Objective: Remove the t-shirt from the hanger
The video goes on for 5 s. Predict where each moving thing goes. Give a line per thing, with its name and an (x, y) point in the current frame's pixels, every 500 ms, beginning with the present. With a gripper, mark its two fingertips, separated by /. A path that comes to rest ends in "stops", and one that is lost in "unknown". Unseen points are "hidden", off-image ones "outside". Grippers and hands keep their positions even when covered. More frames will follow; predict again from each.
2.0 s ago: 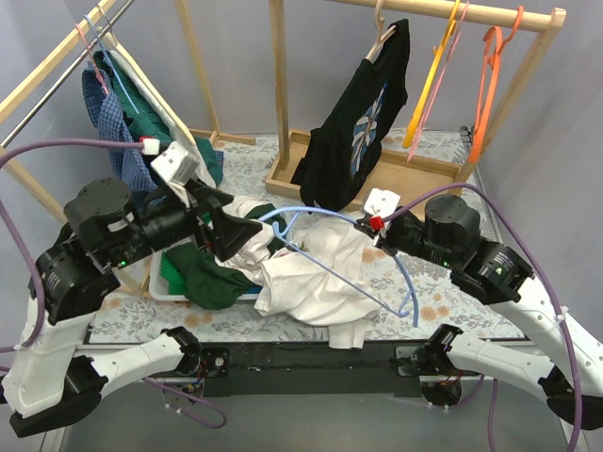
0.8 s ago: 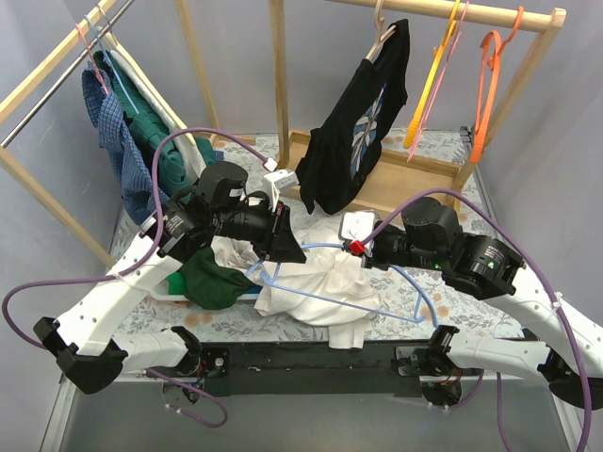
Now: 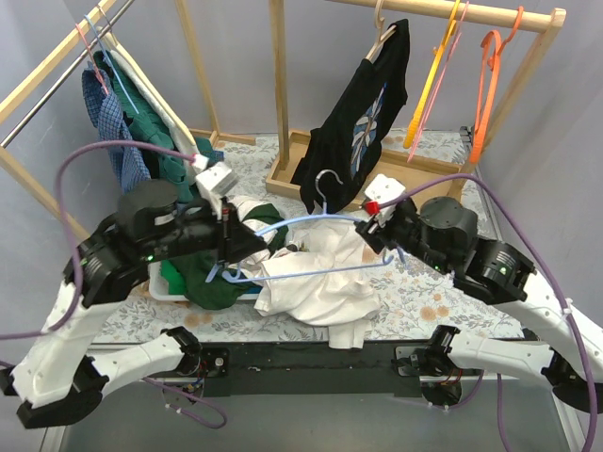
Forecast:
light blue hanger: (313, 241) (258, 165) (258, 130) (296, 100) (333, 72) (332, 53) (329, 54) (329, 56) (327, 59) (321, 59) (321, 59)
robot's left gripper: (264, 240)/(267, 243) (184, 201)/(188, 204) (228, 156)/(233, 157) (277, 100)/(283, 102) (313, 86)/(318, 89) (303, 78)/(308, 80) (299, 62)/(304, 64) (296, 73)/(312, 80) (256, 82)/(300, 98) (232, 151)/(272, 164) (235, 173)/(273, 185)
robot's right gripper: (355, 222)/(374, 199) (376, 216)/(399, 197) (357, 230)/(377, 211) (338, 251)/(353, 234) (332, 261)/(346, 245) (329, 261)/(343, 245) (325, 263)/(338, 248) (319, 280)/(338, 256) (323, 303)/(345, 280) (317, 288)/(340, 271) (339, 280)/(339, 280)

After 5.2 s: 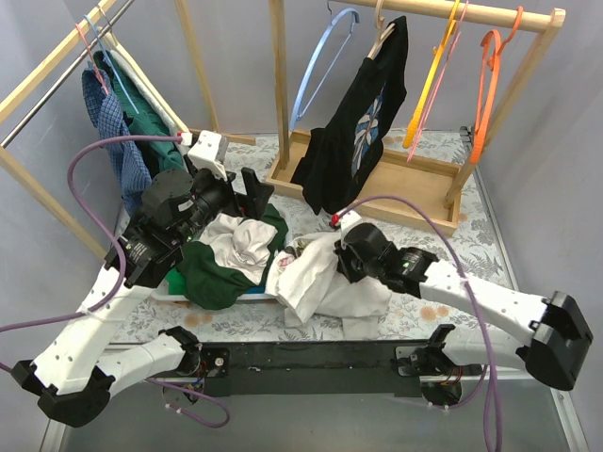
white t-shirt: (326, 282) (288, 237) (233, 237) (207, 253) (199, 265) (219, 264) (221, 259) stops
white laundry basket: (221, 255) (221, 255) (221, 255) (221, 255) (222, 255) (245, 256) stops
robot's left gripper: (235, 174)/(272, 185) (212, 151)/(254, 158) (189, 117)/(235, 131) (190, 130)/(235, 147) (192, 141)/(236, 157) (197, 141)/(240, 156) (227, 119)/(269, 138) (274, 103)/(311, 124) (323, 66)/(357, 82) (335, 75)/(362, 87) (354, 88)/(368, 96)
robot's right gripper: (340, 266)/(341, 266) (301, 206)/(301, 206) (225, 208)/(225, 208) (190, 229)/(190, 229) (190, 250)/(191, 249) (196, 245)/(218, 226) (242, 247)/(268, 226) (304, 269)/(331, 252) (324, 288)/(348, 276) (328, 294)/(354, 282) (329, 295)/(354, 285)

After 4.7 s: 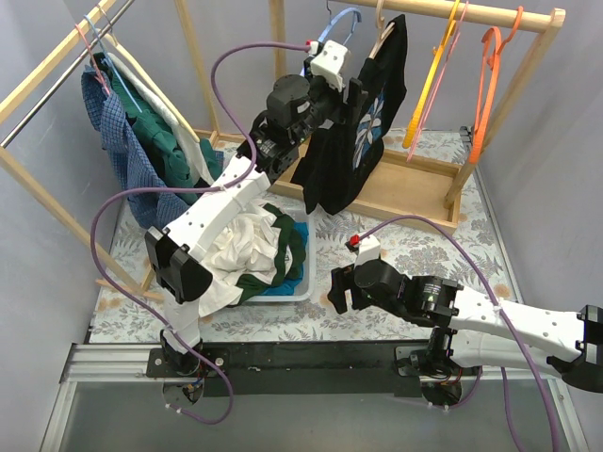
black t-shirt with flower print: (355, 129) (356, 125) (357, 122) (345, 130) (330, 164) (315, 199) (311, 240) (309, 241) (311, 244) (318, 248) (330, 241)
beige hanger: (373, 62) (378, 58) (378, 55) (366, 68) (345, 114) (327, 164) (333, 239) (332, 243) (334, 251) (338, 261) (354, 252)
robot's left gripper: (342, 81)/(366, 93) (353, 89)/(356, 91) (353, 80)/(356, 81) (334, 96)/(338, 98) (284, 124)/(288, 126) (263, 201)/(265, 204) (270, 253)/(272, 256) (269, 253)/(270, 257) (270, 261)/(271, 265) (267, 260)/(268, 266) (221, 208)/(248, 232)
robot's right gripper: (329, 295)/(354, 284) (330, 296)/(355, 285) (330, 296)/(354, 286) (335, 292)/(359, 283) (344, 273)/(373, 259) (381, 195)/(419, 172) (343, 206)/(373, 171) (359, 239)/(383, 197) (322, 255)/(332, 226) (329, 257)/(329, 256) (356, 247)/(357, 246)

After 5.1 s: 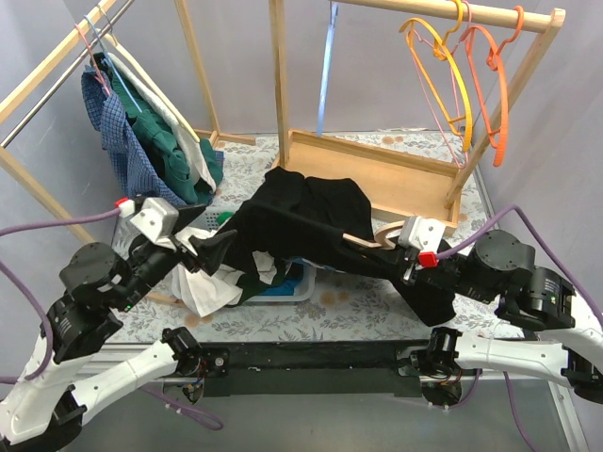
black t-shirt with flower print: (334, 239) (334, 239) (338, 240) (342, 242) (344, 244) (353, 246) (359, 249) (364, 250) (366, 250) (364, 250) (360, 247)
beige hanger: (358, 250) (356, 248) (358, 248) (365, 250) (384, 255) (401, 260) (410, 262) (410, 257) (405, 254) (399, 254) (396, 252)
robot's left gripper: (208, 206)/(238, 229) (234, 209)/(262, 234) (254, 215)/(263, 222) (259, 225)/(261, 226) (242, 210)/(244, 211) (247, 204)/(249, 204) (268, 224)/(271, 225) (248, 216)/(278, 233) (271, 210)/(291, 243) (293, 222)/(295, 226) (277, 197)/(279, 199)
robot's right gripper: (360, 245)/(361, 244) (358, 243)/(358, 242) (360, 246)/(360, 245) (364, 246)/(365, 246) (383, 254)/(383, 254) (409, 261)/(409, 260) (416, 260)/(416, 259) (414, 253)/(414, 252) (405, 253)/(405, 252) (402, 255)/(403, 254) (399, 259)/(400, 258)

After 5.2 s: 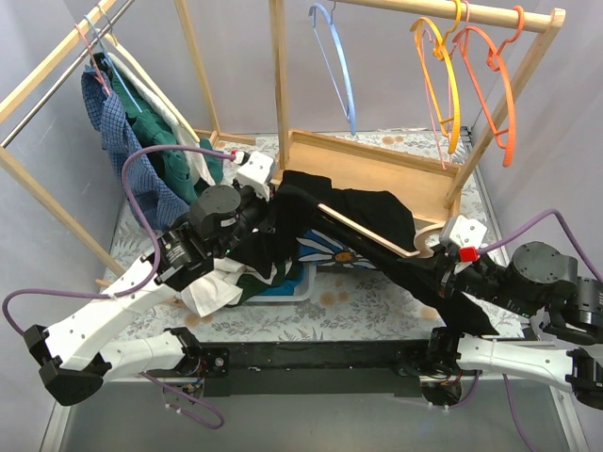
black t-shirt with flower print: (358, 245) (359, 245) (361, 247) (355, 245) (353, 245) (363, 257) (364, 258) (364, 258) (364, 256) stops
beige hanger: (394, 250) (403, 247) (403, 245) (380, 235) (384, 208) (330, 247) (333, 263) (326, 269) (331, 268) (334, 270) (315, 230)
robot's left gripper: (277, 193)/(280, 194) (283, 189)/(285, 190) (284, 205)/(286, 206) (273, 207)/(275, 208) (254, 212)/(277, 226) (251, 212)/(269, 243) (280, 228)/(288, 260) (280, 250)/(283, 276) (273, 258)/(276, 272) (276, 271)/(277, 274) (263, 250)/(265, 253)
robot's right gripper: (401, 258)/(401, 258) (414, 256)/(414, 255) (419, 252)/(419, 251) (392, 234)/(393, 234) (393, 215)/(394, 214) (344, 246)/(344, 245) (333, 262)/(333, 261) (324, 269)/(324, 268) (331, 269)/(331, 268) (338, 265)/(338, 264) (347, 264)/(358, 227)

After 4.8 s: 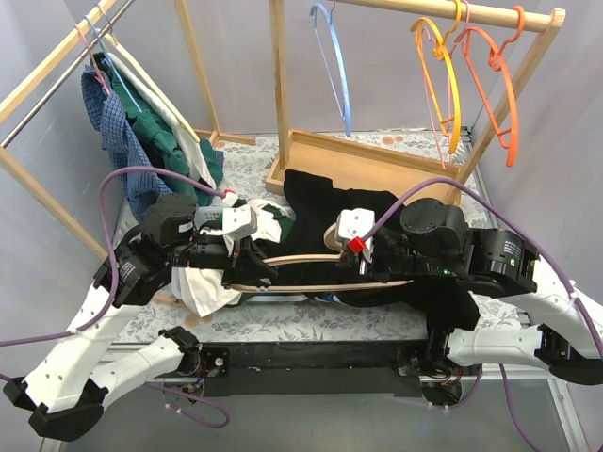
light blue hanger: (334, 61) (335, 61) (329, 60) (323, 59) (317, 57) (309, 55) (308, 56) (308, 56) (308, 56) (309, 56) (298, 57)
beige hanger: (335, 266) (290, 185) (290, 184) (290, 184) (295, 179) (318, 132) (330, 74) (347, 59) stops
robot's left gripper: (276, 267)/(276, 270) (245, 226)/(247, 228) (243, 197)/(245, 199) (235, 197)/(238, 198) (260, 218)/(262, 220) (283, 156)/(286, 158) (302, 107)/(305, 108) (328, 99)/(331, 99) (331, 97)/(335, 97) (334, 94)/(337, 94) (320, 91)/(352, 96)
robot's right gripper: (338, 263)/(339, 256) (369, 240)/(393, 210) (370, 242)/(395, 219) (363, 244)/(387, 222) (368, 243)/(393, 222) (368, 246)/(393, 226) (361, 251)/(385, 231) (356, 256)/(379, 236) (355, 260)/(377, 241) (351, 265)/(372, 246) (349, 268)/(374, 246)

